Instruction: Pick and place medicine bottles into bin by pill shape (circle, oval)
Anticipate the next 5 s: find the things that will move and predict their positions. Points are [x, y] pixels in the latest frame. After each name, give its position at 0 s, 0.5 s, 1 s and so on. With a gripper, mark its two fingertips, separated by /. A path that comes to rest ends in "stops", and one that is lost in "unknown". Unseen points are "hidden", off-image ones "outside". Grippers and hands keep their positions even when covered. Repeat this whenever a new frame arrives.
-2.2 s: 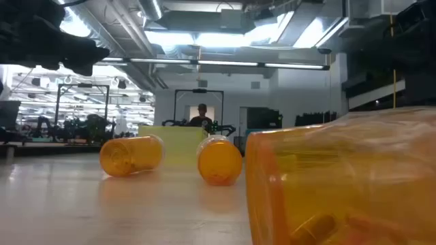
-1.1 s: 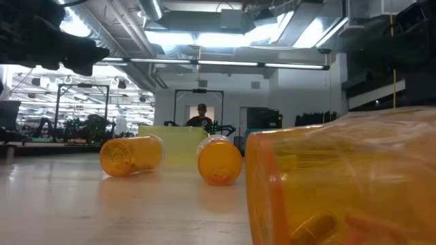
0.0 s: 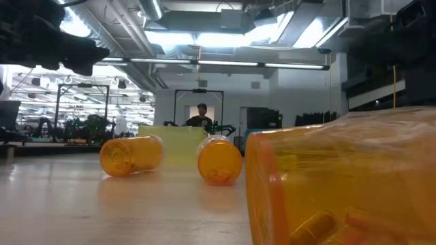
robot's left gripper: [109, 55]/[97, 49] [109, 55]/[97, 49] [109, 55]/[97, 49] [110, 34]/[99, 26] [109, 5]/outside [125, 36]/[121, 21] [150, 23]/[149, 12] [154, 29]/[154, 18] [154, 29]/[154, 19] [153, 34]/[154, 24] [153, 35]/[154, 25]
robot's right gripper: [362, 41]/[348, 50] [341, 48]/[339, 55] [340, 50]/[338, 62] [340, 48]/[338, 62] [340, 48]/[338, 62] [344, 26]/[340, 45] outside/[323, 14] [333, 54]/[333, 69] [368, 127]/[359, 132] [373, 156]/[360, 154] [373, 173]/[360, 170]

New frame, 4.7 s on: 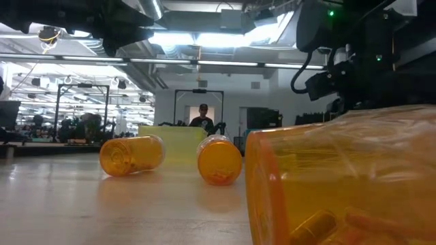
small pale green bottle: hidden hidden hidden [290, 73] [278, 91] [268, 105] hidden hidden hidden hidden hidden
robot's right gripper: [375, 162]/[361, 160] [377, 179]/[366, 176] [331, 122]/[333, 124] [280, 73]/[284, 75] [258, 102]/[263, 105] [256, 104]/[265, 109] [254, 103]/[267, 111] [312, 75]/[320, 95] [386, 89]/[365, 103] [428, 160]/[392, 159] [428, 190]/[398, 181]

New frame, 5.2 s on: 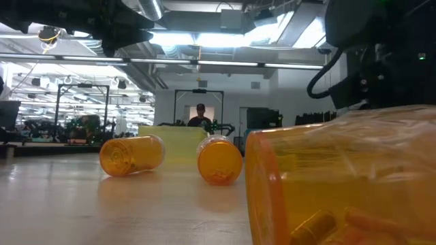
small pink bottle: hidden hidden [272, 63] [264, 94] [263, 97] [265, 99] [266, 99] hidden hidden hidden hidden
robot's right gripper: [419, 181]/[402, 177] [315, 92]/[319, 95] [261, 70]/[266, 74] [258, 104]/[264, 109] [256, 102]/[263, 107] [258, 104]/[265, 110] [259, 105]/[268, 110] [254, 102]/[273, 113] [272, 85]/[287, 108] [339, 119]/[350, 136] [354, 173]/[366, 176]

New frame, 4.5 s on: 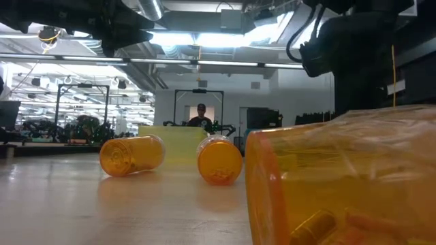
robot's right gripper: [339, 119]/[350, 136] [354, 173]/[366, 176] [365, 177]/[372, 177] [318, 113]/[322, 116] [264, 82]/[270, 85] [260, 83]/[271, 87] [256, 81]/[271, 88] [275, 87]/[272, 103] [277, 136]/[273, 141] [282, 170]/[280, 168] [271, 154]/[273, 155]

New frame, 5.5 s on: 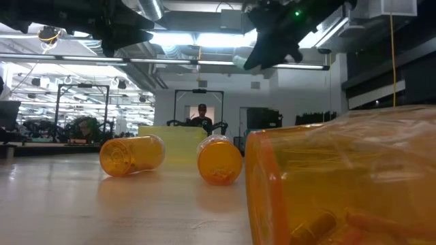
small pale green bottle: [247, 65] [264, 95] [264, 98] hidden hidden hidden hidden hidden hidden hidden hidden
robot's right gripper: [244, 70]/[249, 73] [262, 99]/[268, 101] [261, 102]/[269, 105] [260, 101]/[270, 106] [237, 73]/[243, 85] [228, 78]/[228, 89] [224, 122]/[218, 125] [218, 137]/[211, 135] [211, 143]/[203, 139] [212, 161]/[203, 155] [222, 165]/[213, 159]

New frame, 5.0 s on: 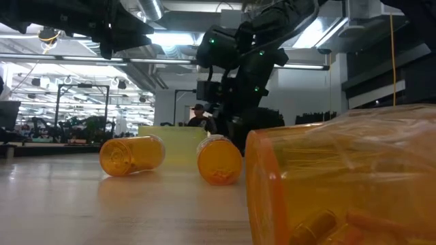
small pale yellow bottle: hidden hidden hidden hidden hidden hidden hidden [255, 82] [275, 99] hidden hidden
robot's right gripper: [222, 165]/[213, 159] [224, 165]/[220, 161] [204, 146]/[205, 145] [238, 156]/[231, 153] [233, 158]/[227, 154] [236, 167]/[229, 163] [227, 162]/[225, 160] [230, 84]/[233, 86] [267, 106]/[270, 107] [263, 108]/[270, 110] [255, 118]/[262, 121]

